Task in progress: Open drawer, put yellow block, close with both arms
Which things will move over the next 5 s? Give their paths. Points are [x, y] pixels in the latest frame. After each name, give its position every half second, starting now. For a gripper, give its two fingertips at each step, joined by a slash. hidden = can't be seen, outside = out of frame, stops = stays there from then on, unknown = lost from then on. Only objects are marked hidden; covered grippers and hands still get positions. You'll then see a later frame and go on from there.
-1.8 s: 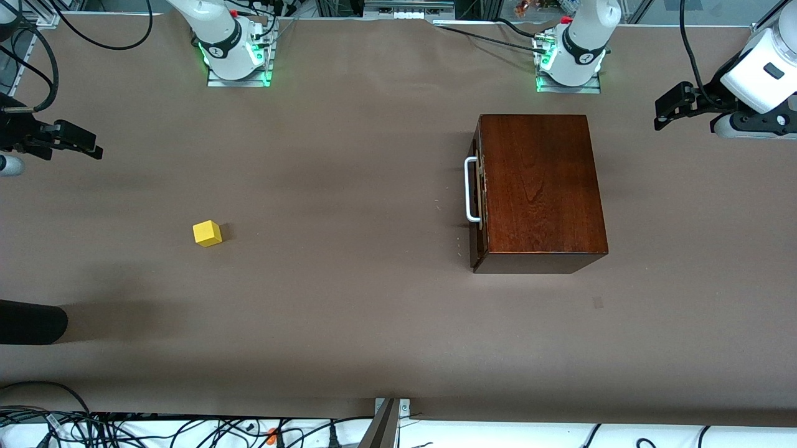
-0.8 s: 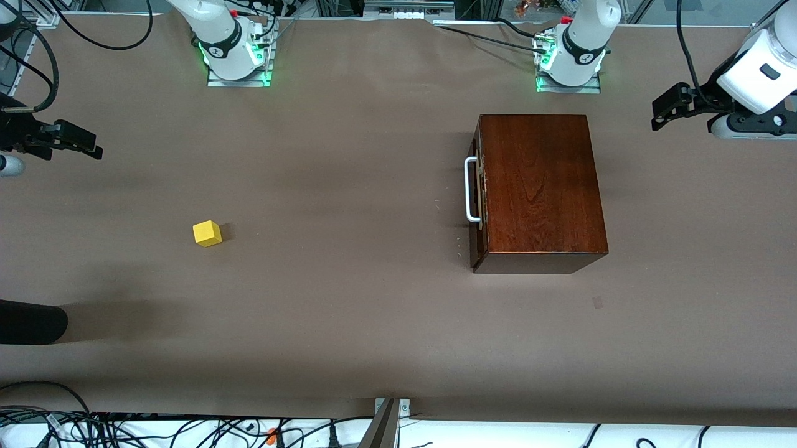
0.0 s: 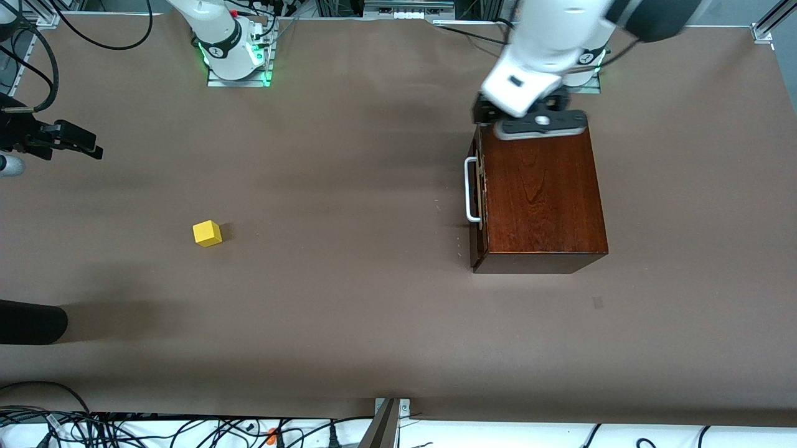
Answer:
wooden drawer with white handle: [528, 192] [528, 192] [528, 192] [528, 192] [528, 192] [528, 192] [520, 192] [507, 192] [495, 192] [481, 192] [470, 192]
robot's left gripper: [486, 128]/[533, 124] [432, 138]/[475, 134] [422, 159]/[461, 159] [433, 175]/[469, 176] [438, 186]/[473, 186] [437, 192]/[471, 189] [431, 192]/[465, 189] [415, 192]/[449, 189] [402, 191]/[436, 189] [389, 190]/[423, 187] [379, 190]/[412, 187]

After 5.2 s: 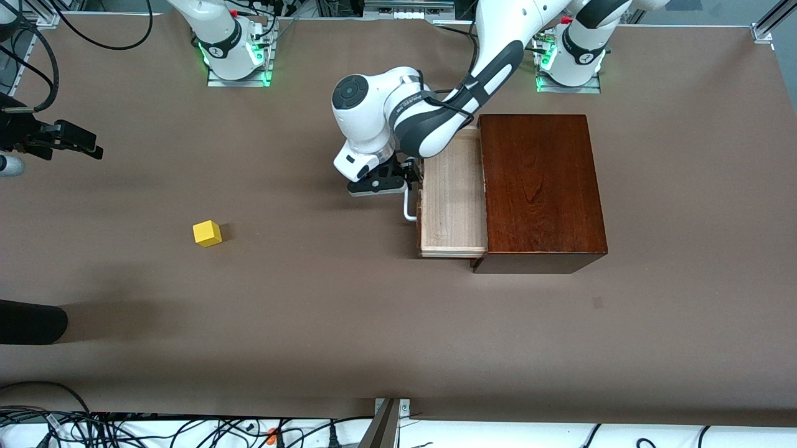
yellow block: [207, 233] [207, 233] [207, 233] [207, 233] [207, 233] [207, 233] [206, 233] [209, 234] [239, 230] [317, 210] [385, 172]
robot's left gripper: [375, 190]/[408, 187] [366, 189]/[400, 186] [365, 175]/[402, 170] [436, 168]/[481, 163] [532, 180]/[579, 176] [628, 162]/[679, 164] [654, 152]/[706, 155] stops
robot's right gripper: [52, 155]/[99, 155] [53, 155]/[99, 155] [55, 155]/[101, 155] [112, 183]/[153, 179] [174, 234]/[209, 225] [185, 242]/[216, 230] [197, 240]/[218, 231] [195, 242]/[213, 235] [232, 234]/[253, 233] [305, 212]/[324, 220] [378, 170]/[391, 187]

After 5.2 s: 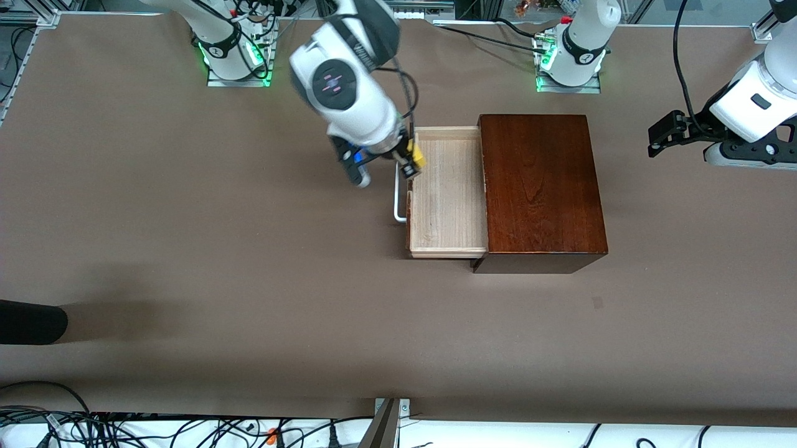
yellow block: [412, 157] [433, 159] [439, 159] stops
robot's left gripper: [653, 152]/[705, 155] [653, 150]/[705, 154] [653, 150]/[705, 153] [653, 150]/[705, 153] [640, 150]/[692, 155] [561, 139]/[610, 155] [446, 119]/[472, 154] [407, 124]/[404, 162] [395, 146]/[389, 180] [394, 158]/[386, 190] [402, 166]/[393, 198]
robot's right gripper: [404, 151]/[414, 170] [433, 152]/[440, 171] [434, 150]/[443, 175] [404, 147]/[419, 180] [312, 166]/[343, 192] [193, 198]/[234, 211] [100, 187]/[147, 185] [77, 176]/[123, 175] [63, 146]/[112, 146] stops

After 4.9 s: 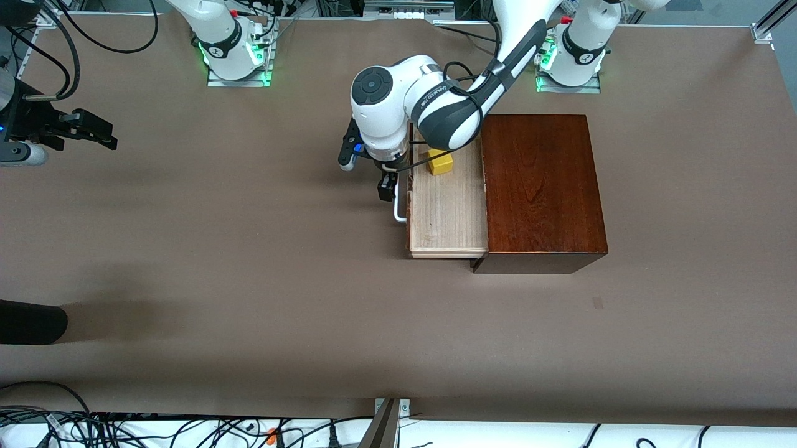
yellow block: [440, 159] [440, 159] [445, 161] [459, 159] [467, 159] hidden hidden hidden hidden hidden hidden
wooden drawer with white handle: [457, 192] [458, 192] [462, 192] [476, 192] [488, 192] [510, 192] [528, 192] stops
robot's left gripper: [401, 166]/[392, 197] [405, 167]/[398, 199] [411, 166]/[406, 199] [425, 165]/[423, 198] [438, 165]/[437, 199] [458, 168]/[459, 202] [474, 170]/[477, 205] [474, 172]/[480, 206] [435, 160]/[462, 185] [499, 161]/[546, 175] [571, 157]/[624, 161]

